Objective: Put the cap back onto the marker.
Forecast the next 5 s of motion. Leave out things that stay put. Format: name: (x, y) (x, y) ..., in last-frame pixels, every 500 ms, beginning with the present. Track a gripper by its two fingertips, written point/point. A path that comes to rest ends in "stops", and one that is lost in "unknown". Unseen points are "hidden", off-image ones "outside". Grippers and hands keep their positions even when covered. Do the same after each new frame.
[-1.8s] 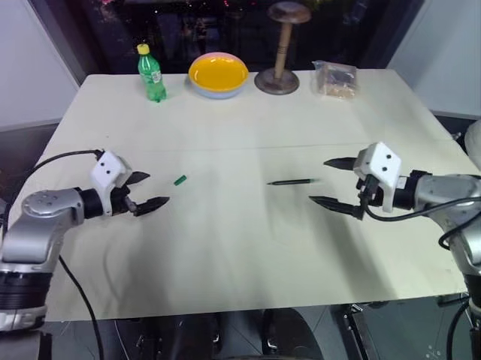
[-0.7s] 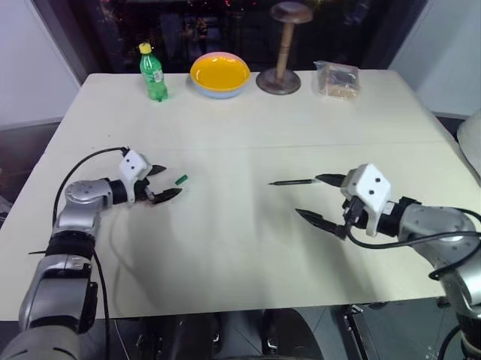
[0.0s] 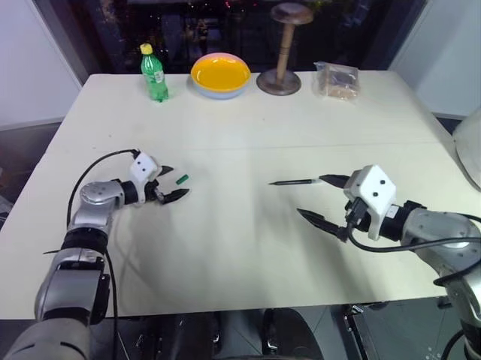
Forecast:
green marker cap: (181, 180) (181, 178) (178, 184) (188, 192) (189, 195) (188, 195) (186, 193) (186, 184) (201, 172) (207, 174) (212, 176)
thin black marker: (294, 182) (294, 182) (294, 182) (294, 182) (290, 180) (289, 180) (289, 180) (289, 182) (286, 177) (276, 176) (266, 175)
left gripper: (174, 169)/(189, 190) (188, 175)/(189, 178) (184, 182)/(186, 185) (194, 189)/(196, 193) (196, 191)/(198, 196) (194, 192)/(197, 196) (192, 189)/(194, 193) (192, 180)/(195, 184) (207, 167)/(210, 173) (213, 170)/(215, 176) (219, 173)/(220, 179)
right gripper: (318, 177)/(296, 209) (322, 177)/(299, 207) (316, 168)/(297, 199) (306, 168)/(295, 195) (298, 170)/(291, 196) (292, 170)/(287, 194) (289, 175)/(285, 187) (287, 178)/(286, 184) (286, 175)/(285, 180) (276, 173)/(276, 179) (267, 172)/(267, 177)

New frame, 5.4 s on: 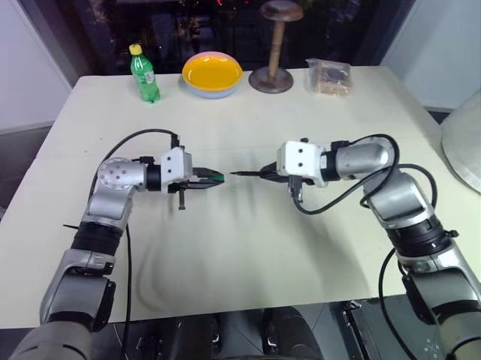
thin black marker: (259, 174) (256, 176) (254, 177) (254, 178) (254, 178) (253, 180) (253, 182) (253, 183) (252, 183) (250, 184) (248, 185)
right gripper: (260, 171)/(259, 176) (257, 173)/(257, 179) (256, 174)/(256, 180) (255, 175)/(255, 181) (255, 175)/(255, 181) (255, 177)/(255, 182) (255, 178)/(255, 184) (254, 179)/(254, 185) (254, 180)/(254, 186) (252, 181)/(252, 187) (250, 182)/(250, 188)

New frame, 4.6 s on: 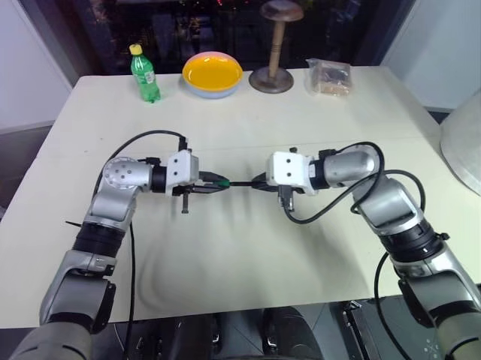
green marker cap: (222, 183) (221, 185) (218, 189) (217, 191) (217, 191) (218, 190) (219, 189) (219, 188) stops
thin black marker: (250, 184) (247, 185) (243, 188) (241, 190) (242, 190) (242, 189) stops
left gripper: (229, 180)/(229, 187) (228, 182)/(228, 188) (225, 186)/(225, 192) (224, 189)/(224, 195) (224, 188)/(224, 194) (225, 187)/(225, 193) (226, 186)/(226, 192) (226, 185)/(227, 191) stops

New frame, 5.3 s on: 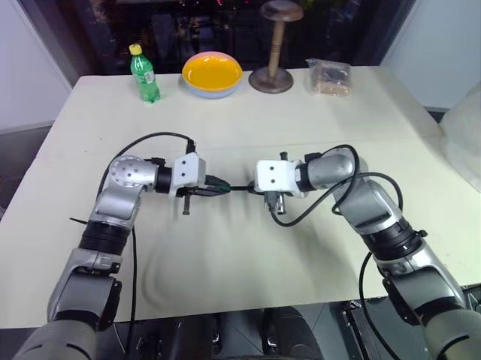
green marker cap: (223, 187) (222, 191) (223, 190) (223, 185) (224, 182) (225, 182) (224, 183) (225, 185) (227, 186) (234, 185) (247, 183)
thin black marker: (245, 188) (244, 192) (244, 190) (245, 185) (246, 182) (246, 181) (246, 181) (245, 184) (245, 185) (253, 184) (265, 183)
left gripper: (230, 185)/(230, 191) (229, 189)/(229, 194) (229, 187)/(230, 193) (230, 183)/(231, 188) (231, 180)/(232, 185) (232, 180)/(232, 184) (231, 180)/(231, 185) (234, 183)/(234, 188) (238, 184)/(238, 188) (231, 177)/(236, 187) (220, 165)/(231, 186)
right gripper: (247, 185)/(247, 191) (247, 189)/(247, 195) (247, 187)/(247, 192) (248, 182)/(248, 188) (249, 179)/(249, 184) (248, 178)/(248, 183) (248, 179)/(248, 184) (242, 182)/(242, 187) (240, 183)/(240, 188) (246, 182)/(246, 187) (257, 180)/(257, 185)

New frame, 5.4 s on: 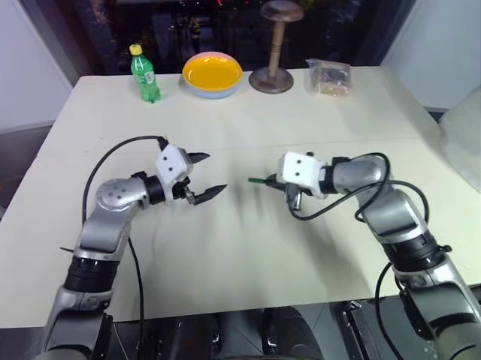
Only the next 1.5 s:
green marker cap: (256, 181) (322, 173) (361, 191) (371, 191)
thin black marker: (274, 182) (336, 184) (373, 204) (381, 205)
left gripper: (210, 155)/(228, 184) (215, 162)/(234, 191) (247, 151)/(260, 187) (253, 136)/(265, 174)
right gripper: (266, 178)/(265, 184) (331, 177)/(328, 181) (369, 194)/(365, 198) (375, 196)/(371, 200)

